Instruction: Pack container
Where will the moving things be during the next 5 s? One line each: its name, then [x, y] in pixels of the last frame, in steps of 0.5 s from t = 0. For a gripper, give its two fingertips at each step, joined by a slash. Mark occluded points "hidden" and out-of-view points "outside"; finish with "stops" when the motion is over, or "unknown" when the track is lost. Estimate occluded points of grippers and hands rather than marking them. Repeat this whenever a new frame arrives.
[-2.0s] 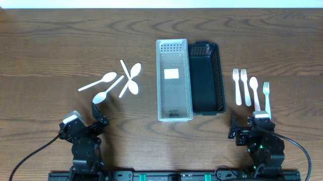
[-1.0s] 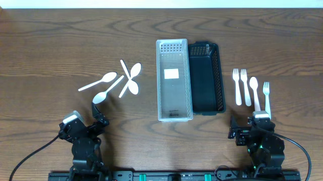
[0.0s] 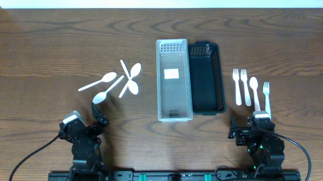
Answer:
robot's left gripper: [69, 117]/[92, 105] [69, 117]/[92, 105] [69, 117]/[92, 105] [69, 117]/[92, 105] [69, 117]/[93, 105] [69, 117]/[93, 105] [83, 112]/[107, 105] [84, 95]/[110, 90] [82, 89]/[107, 82] [84, 92]/[108, 85] [84, 92]/[108, 86]
robot's right gripper: [232, 117]/[258, 116] [232, 117]/[258, 116] [232, 117]/[258, 116] [232, 117]/[258, 116] [232, 117]/[258, 116] [232, 117]/[258, 116] [227, 117]/[252, 114] [238, 98]/[265, 99] [263, 86]/[286, 96] [268, 91]/[288, 99] [264, 98]/[277, 103]

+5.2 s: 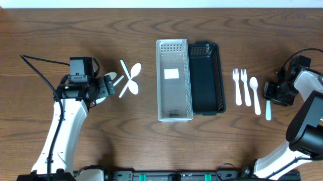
pale mint plastic fork: [268, 101] [273, 93] [234, 85] [195, 78] stops
white wide-handled plastic spoon: [255, 96] [255, 96] [255, 96] [255, 96] [255, 96] [255, 96] [255, 96] [252, 84] [248, 70] [227, 73] [201, 81]
robot's right gripper: [265, 98]/[274, 102] [273, 90]/[274, 91] [223, 57]/[225, 57] [194, 64]/[207, 63] [266, 60]/[288, 65] [259, 84]/[273, 89] [252, 92]/[263, 96] [259, 96]/[262, 97] [255, 77]/[257, 78] [200, 63]/[202, 63] [208, 56]/[218, 54]

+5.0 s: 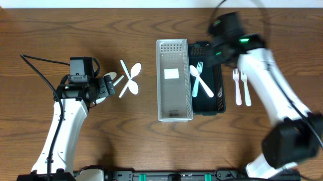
white plastic fork: [246, 87] [246, 87] [246, 87] [246, 87] [249, 75] [234, 64] [209, 74] [211, 93] stops
white plastic fork: [237, 87] [237, 87] [237, 87] [237, 87] [237, 87] [237, 87] [237, 87] [237, 87] [237, 87] [237, 87] [230, 82]
robot's right gripper: [208, 56]/[218, 54] [250, 70]/[261, 72] [246, 84]/[257, 85] [243, 89]/[253, 90] [246, 96]/[247, 96] [236, 48]/[237, 48] [203, 72]/[211, 70] [249, 57]/[262, 59] [237, 77]/[248, 79] [234, 83]/[243, 84] [239, 89]/[239, 89]

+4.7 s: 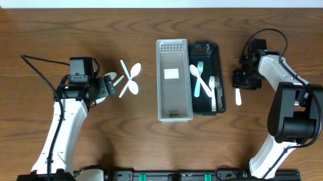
white plastic fork: [237, 87] [225, 79] [214, 71] [204, 76] [200, 84] stops
white plastic spoon: [107, 90] [107, 90] [107, 90] [107, 90] [107, 90] [107, 90] [107, 90] [107, 90] [109, 96] [130, 71] [157, 76]
robot's left gripper: [84, 92]/[108, 86] [84, 92]/[108, 86] [84, 92]/[108, 86] [93, 98]/[116, 89] [98, 86]/[118, 82] [100, 81]/[122, 83] [104, 84]/[120, 91] [105, 90]/[115, 95] [109, 96]/[109, 96] [122, 79]/[122, 79] [171, 71]/[172, 71]
robot's right gripper: [235, 87]/[242, 88] [244, 76]/[244, 76] [222, 60]/[223, 60] [202, 69]/[214, 67] [268, 50]/[293, 59] [273, 54]/[296, 66] stops

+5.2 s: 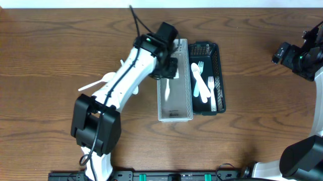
white plastic spoon: [98, 81] [98, 81] [98, 81] [98, 82] [101, 83] [118, 83] [145, 84] [173, 86] stops
robot's left gripper: [164, 75]/[172, 75] [98, 62]/[117, 62] [82, 70]/[98, 74] [90, 82]/[102, 87] [97, 89]/[97, 89] [127, 68]/[128, 68] [167, 78]/[176, 79] [113, 67]/[128, 64] [118, 72]/[129, 68] [122, 74]/[128, 72] [126, 74]/[127, 74]

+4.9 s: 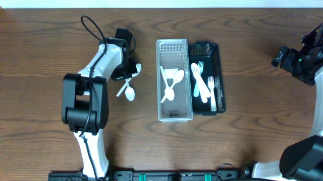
white plastic spoon: [127, 83] [154, 62] [179, 91] [183, 98] stops
white plastic spoon: [129, 79] [129, 79] hidden [129, 79] [129, 79] [128, 82] [127, 85] [159, 74] [171, 77] [172, 80] [170, 80]
robot's left gripper: [126, 77]/[126, 77] [157, 55]/[158, 55] [158, 74]/[170, 77] [118, 60]/[131, 64] [120, 73]/[131, 78] [126, 77]/[134, 81] [128, 85]/[128, 85] [159, 61]/[159, 62] [167, 71]/[176, 73] [141, 52]/[156, 55] [39, 100]/[82, 98]
robot's right gripper: [273, 61]/[297, 73] [273, 60]/[297, 73] [273, 60]/[297, 72] [273, 60]/[297, 72] [273, 60]/[297, 72] [273, 60]/[297, 72] [273, 60]/[297, 72] [273, 60]/[297, 72] [273, 60]/[297, 72] [275, 45]/[302, 52] [278, 74]/[317, 70]

